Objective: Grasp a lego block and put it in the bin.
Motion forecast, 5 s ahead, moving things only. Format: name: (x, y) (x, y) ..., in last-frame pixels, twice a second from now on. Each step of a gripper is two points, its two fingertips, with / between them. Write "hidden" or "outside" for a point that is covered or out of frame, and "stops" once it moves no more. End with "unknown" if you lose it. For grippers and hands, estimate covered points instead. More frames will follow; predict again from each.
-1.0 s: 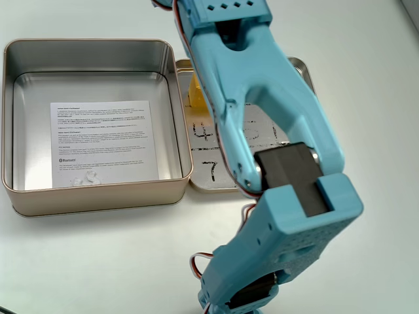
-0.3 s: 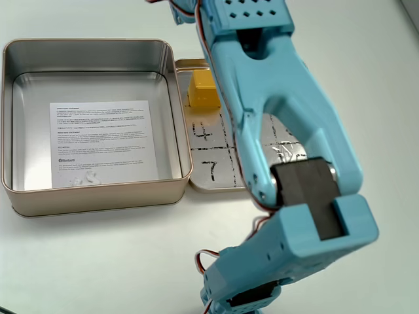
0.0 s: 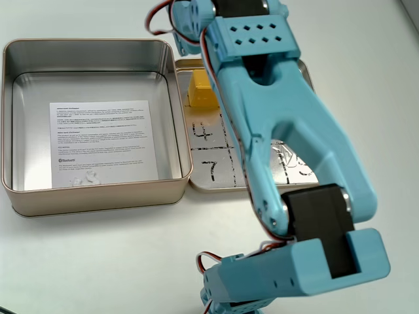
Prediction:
yellow lego block: (208, 89) (208, 89) (208, 89) (208, 89) (208, 89) (208, 89) (208, 89) (208, 89) (208, 89) (206, 89) (186, 84)
blue robot gripper: (200, 50)/(199, 41) (223, 74)/(221, 58) (228, 91)/(227, 63) (222, 104)/(220, 60) (215, 115)/(214, 60) (213, 121)/(213, 66) (209, 128)/(210, 74) (212, 129)/(215, 77) (214, 129)/(216, 78) (209, 121)/(211, 78) (189, 104)/(190, 73)

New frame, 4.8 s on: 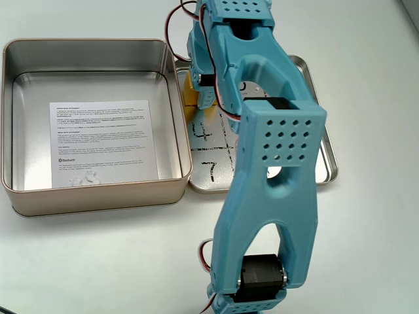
yellow lego block: (202, 88) (163, 78) (124, 68) (119, 112) (116, 148) (109, 152) (110, 154) stops
blue robot gripper: (202, 109)/(206, 77) (170, 96)/(166, 67) (137, 84)/(126, 58) (133, 124)/(118, 101) (128, 159)/(112, 137) (135, 138)/(122, 115) (159, 97)/(151, 73) (190, 65)/(186, 45) (232, 47)/(230, 37) (237, 41)/(236, 31) (234, 43)/(233, 33)

